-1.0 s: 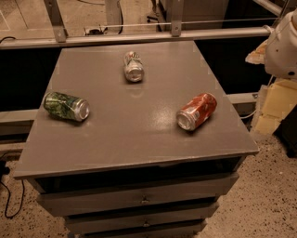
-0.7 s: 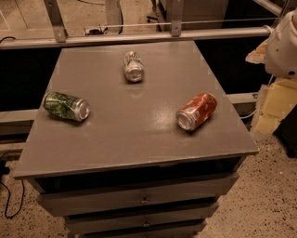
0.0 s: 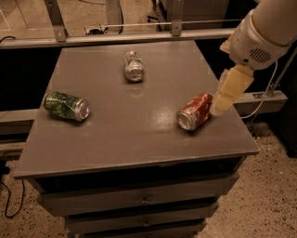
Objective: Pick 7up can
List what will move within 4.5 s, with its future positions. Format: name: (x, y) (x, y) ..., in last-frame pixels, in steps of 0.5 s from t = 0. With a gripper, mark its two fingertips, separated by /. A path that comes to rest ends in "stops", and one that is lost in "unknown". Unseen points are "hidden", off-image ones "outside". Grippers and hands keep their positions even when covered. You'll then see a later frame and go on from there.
silver 7up can: (134, 67) (134, 67) (134, 67) (134, 67) (134, 67) (134, 67) (134, 67) (134, 67) (134, 68) (135, 61)
robot gripper with yellow fingers: (216, 112)/(222, 47) (194, 101)/(207, 43) (170, 90)/(190, 41) (148, 81)/(173, 41) (133, 76)/(160, 43) (118, 71)/(147, 44) (110, 71)/(142, 48) (115, 73)/(141, 55) (122, 72)/(138, 61) (122, 63)/(139, 53)

